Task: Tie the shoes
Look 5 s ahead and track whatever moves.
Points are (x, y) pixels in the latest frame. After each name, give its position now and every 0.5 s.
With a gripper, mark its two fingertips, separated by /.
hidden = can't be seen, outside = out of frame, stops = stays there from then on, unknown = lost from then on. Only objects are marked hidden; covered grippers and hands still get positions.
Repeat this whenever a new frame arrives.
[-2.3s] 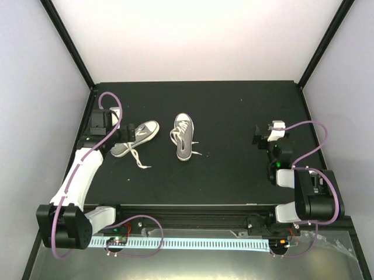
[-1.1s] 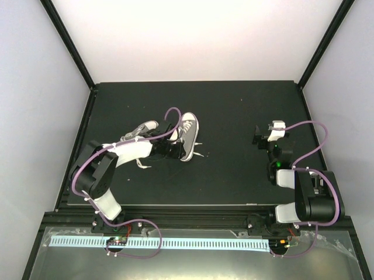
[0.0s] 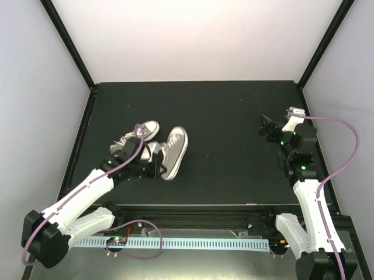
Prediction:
grey canvas sneaker: (174, 153) (181, 160) (187, 166) stops
white shoelace: (170, 143) (176, 151) (179, 159) (172, 162) (172, 162) (172, 162) (174, 163) (179, 158) (184, 155) (186, 153) (188, 152)
left gripper: (164, 157)/(162, 173) (178, 165)/(176, 178) (185, 165)/(183, 176) (153, 132)/(151, 146) (137, 128)/(136, 142) (132, 127)/(132, 141) (133, 127)/(133, 142) (150, 136)/(149, 148) (175, 155)/(173, 161) (184, 161)/(183, 164) (182, 160)/(181, 162)
right gripper: (262, 116)/(259, 133) (244, 122)/(243, 138) (224, 128)/(227, 143) (195, 136)/(201, 149) (157, 151)/(164, 159) (142, 154)/(149, 161) (146, 155)/(152, 161) (160, 144)/(163, 148) (182, 137)/(183, 140) (193, 134)/(194, 137) (196, 133)/(197, 136)

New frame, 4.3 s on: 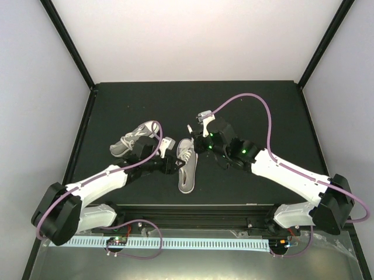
white shoelace: (186, 153) (187, 152) (189, 151) (193, 156) (196, 161) (196, 162) (195, 162) (195, 159) (194, 156) (194, 158) (193, 160)
left gripper: (185, 162)/(183, 165) (183, 160)/(182, 163) (181, 158)/(181, 161) (182, 157)/(181, 160) (182, 156)/(182, 159) (182, 155)/(182, 158) (184, 154)/(184, 156) (181, 151)/(181, 153) (178, 148)/(178, 151) (178, 154)/(178, 157) (177, 159)/(177, 162)
right gripper: (192, 134)/(193, 137) (194, 133)/(196, 136) (199, 133)/(200, 136) (211, 143)/(213, 148) (222, 155)/(225, 161) (222, 159)/(223, 165) (221, 163)/(222, 169) (228, 157)/(228, 162) (235, 151)/(236, 153) (237, 151)/(238, 154) (239, 151)/(239, 154)

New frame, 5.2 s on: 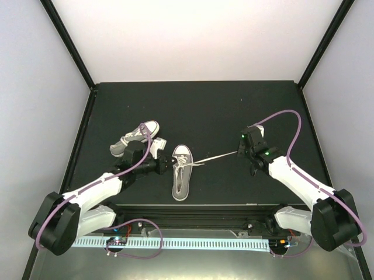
grey canvas sneaker: (182, 173) (181, 172) (181, 172) (181, 172) (177, 173) (175, 171) (176, 167) stops
left gripper: (176, 160)/(176, 163) (177, 158)/(177, 161) (175, 156)/(175, 159) (165, 155)/(165, 157) (157, 152)/(157, 154) (156, 152)/(156, 155) (159, 155)/(159, 158) (164, 151)/(164, 154) (173, 150)/(172, 154) (182, 143)/(179, 147) (180, 138)/(176, 142)
right gripper: (238, 150)/(238, 153) (229, 140)/(230, 143) (223, 133)/(225, 137) (224, 136)/(225, 139) (225, 139)/(226, 142) (229, 138)/(230, 142) (234, 135)/(235, 138) (231, 133)/(232, 137) (229, 135)/(230, 138) (229, 140)/(230, 143) (228, 141)/(229, 144)

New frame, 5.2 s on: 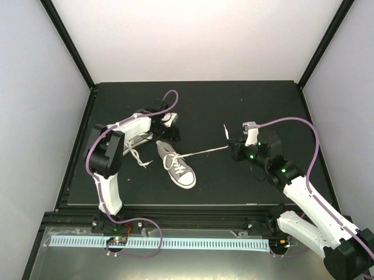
grey canvas sneaker: (176, 166) (172, 172) (172, 177) (172, 177) (173, 177) (173, 177) (175, 178) (185, 176) stops
white shoelace: (188, 158) (185, 164) (186, 167) (186, 167) (185, 170) (184, 174) (184, 176) (190, 173) (192, 171) (194, 161) (191, 153)
left gripper: (178, 138)/(174, 142) (168, 159)/(164, 165) (168, 158)/(166, 164) (171, 157)/(169, 163) (167, 163)/(164, 168) (162, 169)/(160, 173) (163, 174)/(160, 179) (174, 175)/(172, 179) (173, 166)/(172, 169) (163, 142)/(163, 145) (162, 124)/(162, 128)
right gripper: (227, 141)/(228, 144) (226, 141)/(227, 145) (226, 142)/(227, 145) (226, 142)/(227, 145) (217, 152)/(218, 155) (208, 162)/(209, 166) (202, 168)/(203, 172) (201, 163)/(202, 168) (212, 163)/(213, 166) (230, 143)/(231, 147) (233, 128)/(233, 132)

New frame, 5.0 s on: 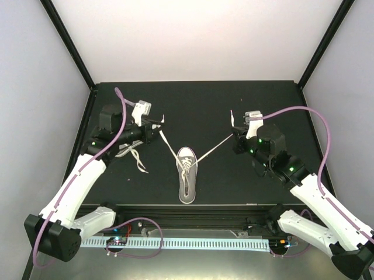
white shoelace: (191, 153) (192, 159) (192, 159) (193, 158) (193, 158) (194, 159) (195, 164) (195, 166) (195, 168) stops
left gripper: (162, 124)/(162, 128) (189, 144)/(188, 147) (202, 147)/(201, 149) (201, 149)/(200, 151) (202, 145)/(200, 147) (202, 145)/(200, 148) (203, 149)/(199, 155) (192, 149)/(187, 158) (181, 150)/(175, 160) (167, 140)/(161, 153) (157, 130)/(152, 144)
right gripper: (233, 128)/(233, 132) (211, 132)/(212, 135) (203, 131)/(204, 134) (205, 127)/(207, 130) (208, 127)/(210, 130) (207, 127)/(209, 130) (207, 127)/(208, 130) (209, 128)/(210, 133) (211, 129)/(212, 135) (211, 136)/(212, 147) (208, 160)/(211, 171)

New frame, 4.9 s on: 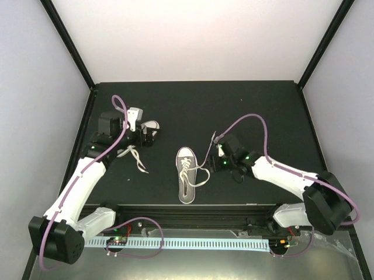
white shoelace: (195, 169) (195, 169) (195, 169) (194, 166) (192, 159) (192, 159) (190, 161) (188, 166) (188, 166) (188, 167) (191, 166)
left gripper: (158, 130)/(153, 144) (156, 130)/(150, 144) (155, 131)/(149, 145) (164, 141)/(162, 155) (183, 155)/(190, 167) (191, 153)/(195, 161) (187, 154)/(188, 157) (174, 155)/(174, 158) (171, 160)/(171, 163) (173, 161)/(173, 164) (184, 160)/(184, 163)
right gripper: (209, 158)/(212, 170) (206, 165)/(209, 175) (206, 170)/(209, 178) (205, 160)/(207, 166) (193, 134)/(194, 137) (190, 132)/(191, 136) (186, 134)/(188, 140) (187, 136)/(189, 147) (200, 138)/(201, 148) (202, 145)/(206, 152) (209, 146)/(212, 150)

